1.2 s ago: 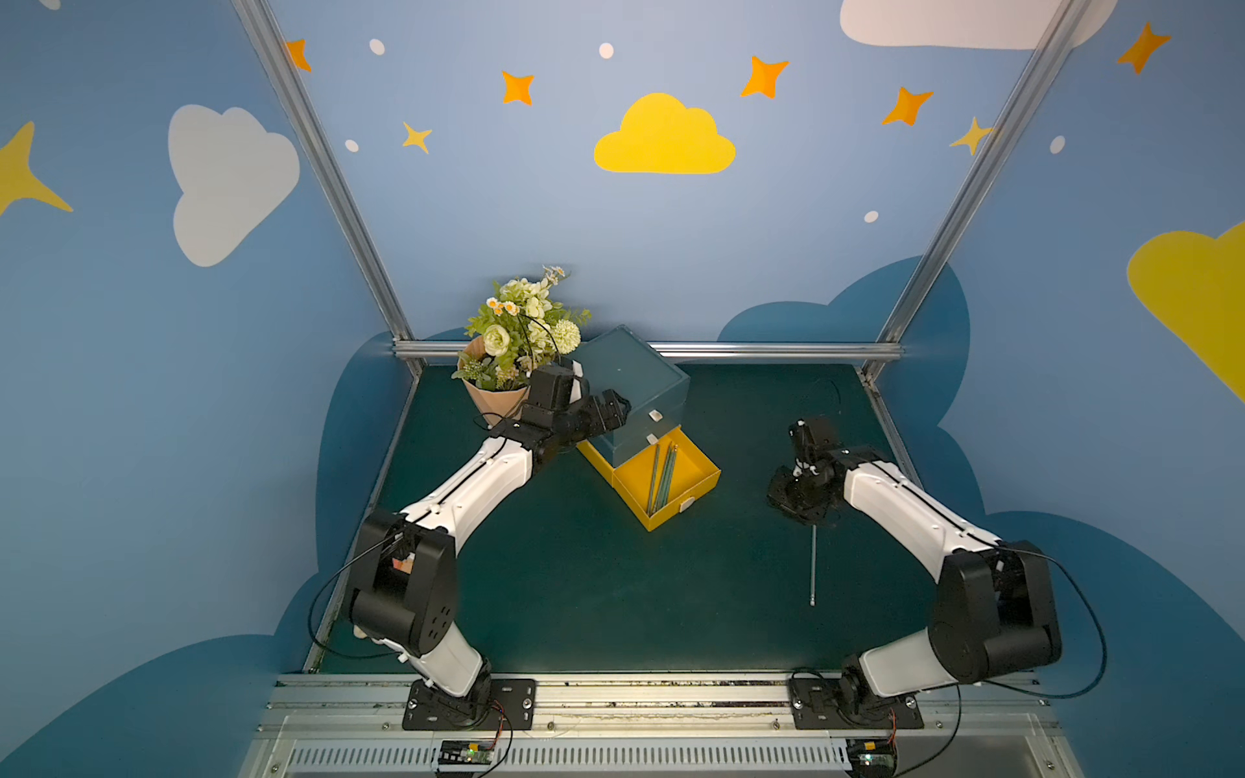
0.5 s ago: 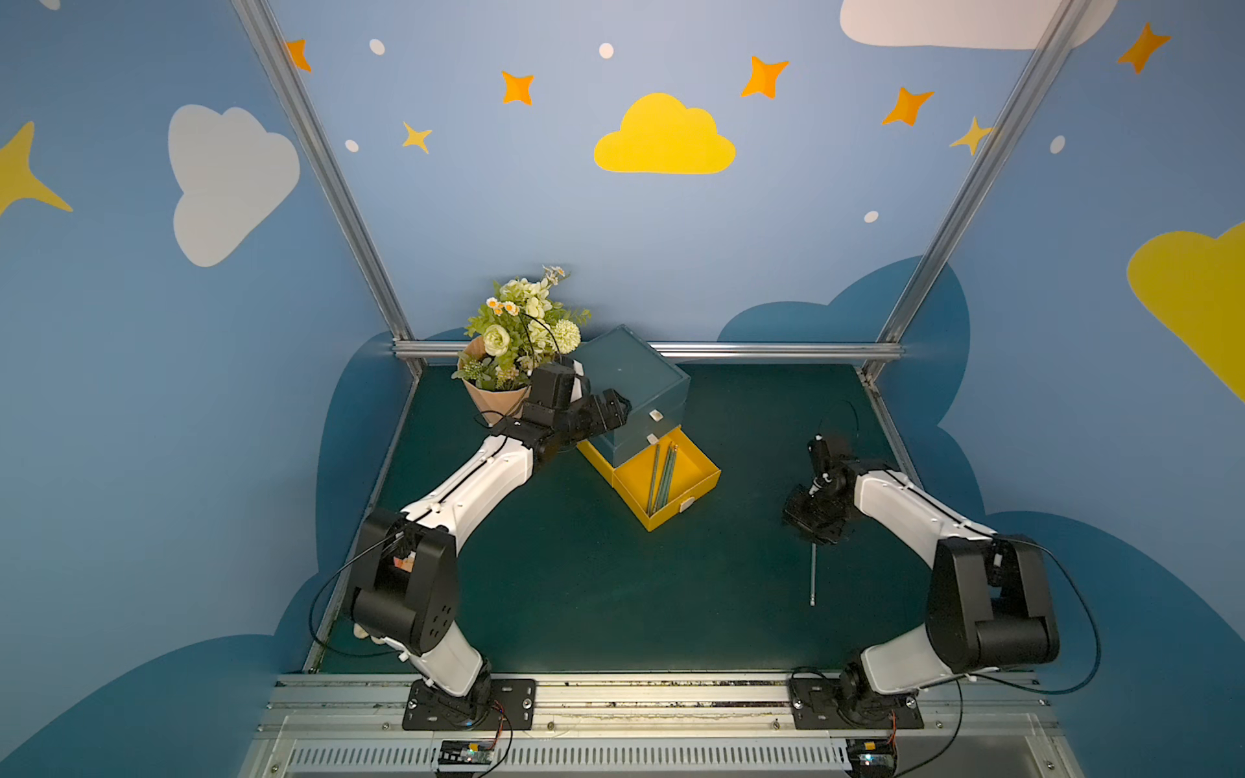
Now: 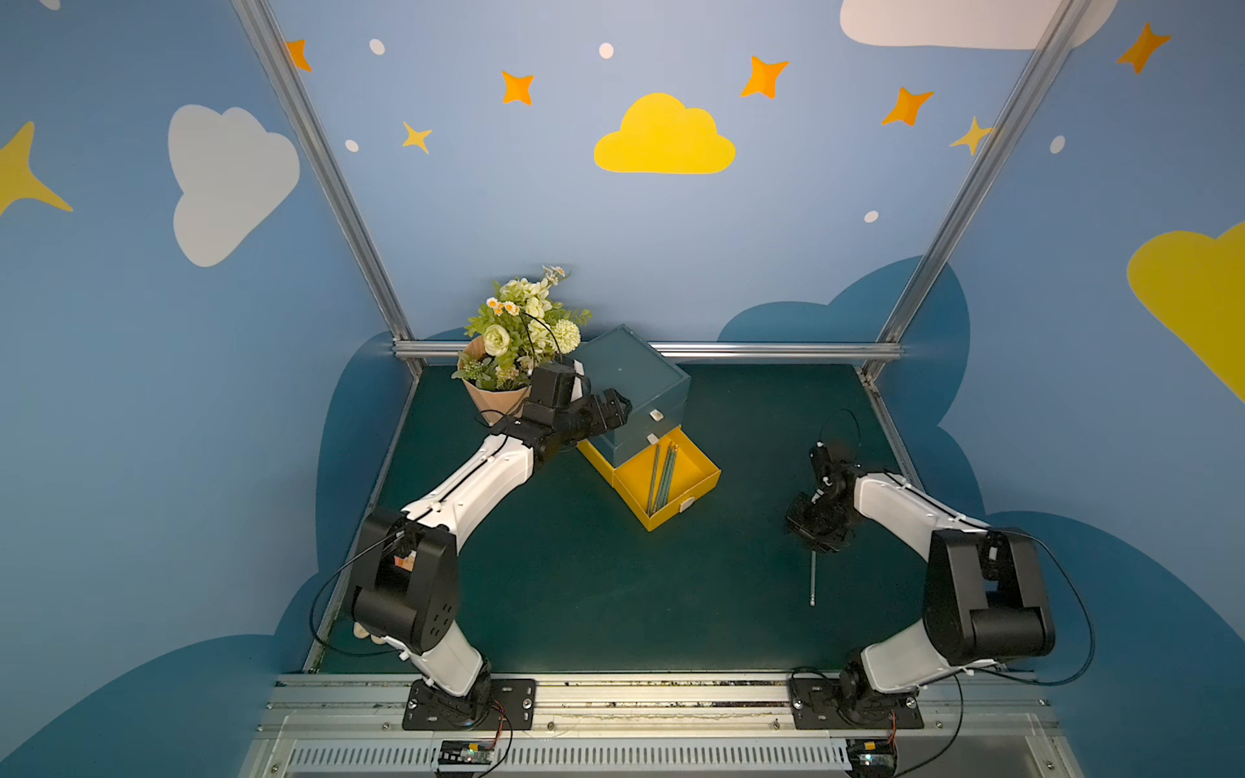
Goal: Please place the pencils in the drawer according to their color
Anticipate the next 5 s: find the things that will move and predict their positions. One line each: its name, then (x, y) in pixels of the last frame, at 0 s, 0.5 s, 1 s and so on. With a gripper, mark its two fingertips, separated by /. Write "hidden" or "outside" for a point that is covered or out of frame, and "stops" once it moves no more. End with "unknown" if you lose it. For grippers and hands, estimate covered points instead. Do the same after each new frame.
teal pencil: (813, 562) (813, 562) (809, 559) (805, 556) (796, 529) (778, 498) (740, 489) (702, 481) (663, 473) stops
left gripper: (617, 395)/(626, 416) (619, 393)/(628, 414) (620, 392)/(629, 414) (621, 391)/(630, 414) (621, 391)/(630, 414) (622, 387)/(632, 410) (614, 392)/(623, 415) (606, 396)/(614, 419) (597, 401)/(605, 424) (595, 387)/(603, 412) (599, 360)/(607, 385)
right gripper: (790, 523)/(815, 545) (807, 529)/(827, 548) (805, 536)/(821, 550) (803, 543)/(815, 552) (796, 515)/(807, 525) (780, 484)/(790, 494) (741, 473)/(751, 483) (701, 461)/(712, 472) (661, 449)/(673, 461) (663, 458)/(678, 473) (720, 482)/(731, 498)

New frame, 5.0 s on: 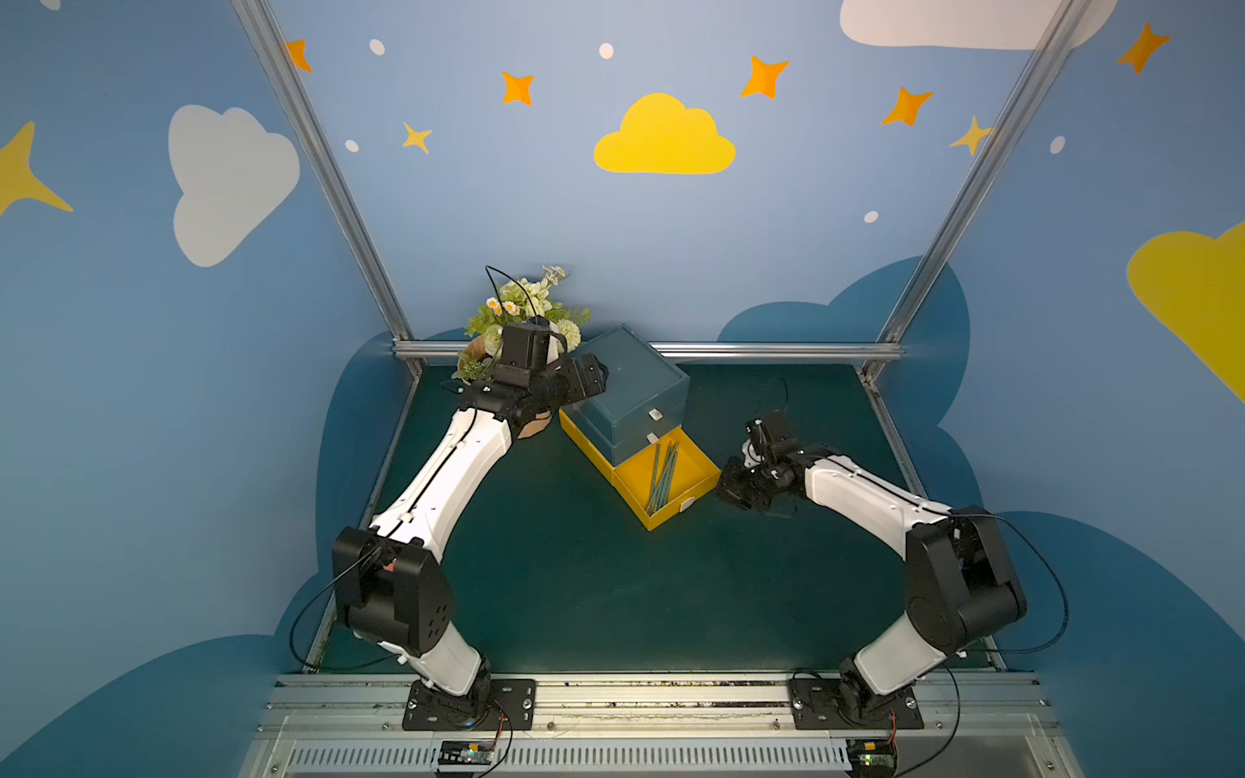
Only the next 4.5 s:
teal pencil: (661, 478) (660, 478) (646, 457) hidden hidden hidden hidden hidden hidden hidden
yellow drawer: (652, 471) (650, 471) (633, 450) (622, 438) stops
left gripper: (599, 360)/(607, 385) (601, 375)/(607, 401) (613, 379)/(619, 405) (619, 381)/(624, 405) (619, 381)/(624, 405) (614, 376)/(618, 404) (577, 379)/(577, 415) (525, 450)/(529, 479) (524, 485)/(526, 510) (529, 484)/(531, 508)
right gripper: (720, 482)/(731, 498) (708, 488)/(719, 501) (680, 460)/(690, 474) (667, 447)/(675, 463) (661, 447)/(668, 464) (691, 456)/(703, 466) (777, 426)/(800, 412) (822, 470)/(838, 447) (807, 503)/(815, 480) (792, 508)/(794, 484)

